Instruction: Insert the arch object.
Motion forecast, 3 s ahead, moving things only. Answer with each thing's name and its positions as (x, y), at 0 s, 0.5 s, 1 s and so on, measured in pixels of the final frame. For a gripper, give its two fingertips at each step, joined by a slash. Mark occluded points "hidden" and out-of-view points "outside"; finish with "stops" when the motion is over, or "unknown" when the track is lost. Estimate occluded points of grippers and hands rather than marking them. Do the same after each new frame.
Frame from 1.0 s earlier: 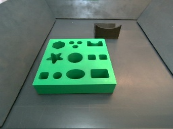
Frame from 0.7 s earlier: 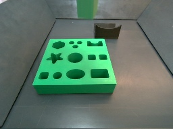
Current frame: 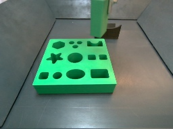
green arch block: (100, 18) (96, 29) (95, 29) (97, 28) (96, 28) (96, 32) (96, 41)
robot gripper: (109, 14)/(95, 11) (106, 28)/(96, 23) (104, 29)/(99, 23) (104, 29)/(101, 24) (102, 30)/(101, 24) (102, 34)/(101, 28) (102, 42)/(100, 36)

